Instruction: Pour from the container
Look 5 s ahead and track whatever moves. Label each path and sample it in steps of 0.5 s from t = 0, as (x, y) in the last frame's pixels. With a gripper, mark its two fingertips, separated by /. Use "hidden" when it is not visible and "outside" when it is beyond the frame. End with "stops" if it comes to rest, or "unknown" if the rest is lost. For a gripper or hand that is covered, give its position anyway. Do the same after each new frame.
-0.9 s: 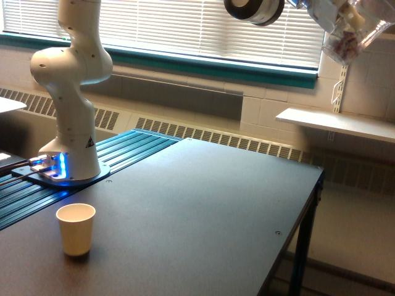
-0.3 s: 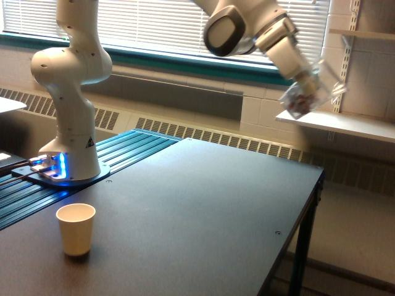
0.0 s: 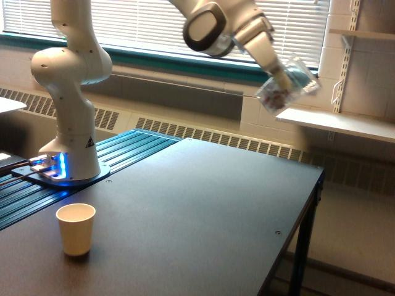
clear plastic container: (288, 86) (242, 78) (186, 111) (158, 122) (140, 124) (121, 129) (88, 147) (71, 159) (69, 166) (67, 173) (70, 177)
wrapped candies: (275, 100) (231, 92) (175, 119) (145, 128) (127, 129) (108, 132) (80, 147) (66, 158) (64, 165) (61, 172) (66, 176)
gripper: (288, 89)/(289, 89) (242, 82)/(243, 81) (185, 114)/(187, 113) (154, 129)/(156, 129) (140, 128)/(142, 127) (121, 130)/(123, 130) (83, 146)/(86, 145) (68, 157)/(71, 157) (66, 161)/(70, 160) (55, 168)/(59, 167) (63, 175)/(66, 174)

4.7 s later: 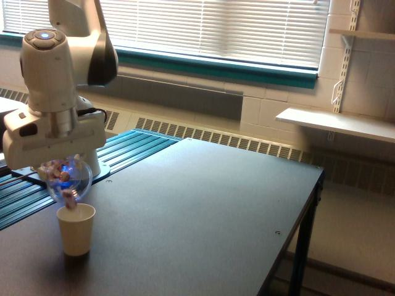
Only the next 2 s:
clear plastic container: (66, 176) (73, 177) (78, 177) stops
wrapped candies: (60, 175) (69, 177) (75, 182) (77, 192) (79, 200)
gripper: (56, 172)/(60, 171) (69, 176)/(72, 175) (73, 173)/(77, 172) (74, 169)/(78, 168) (71, 171)/(75, 170)

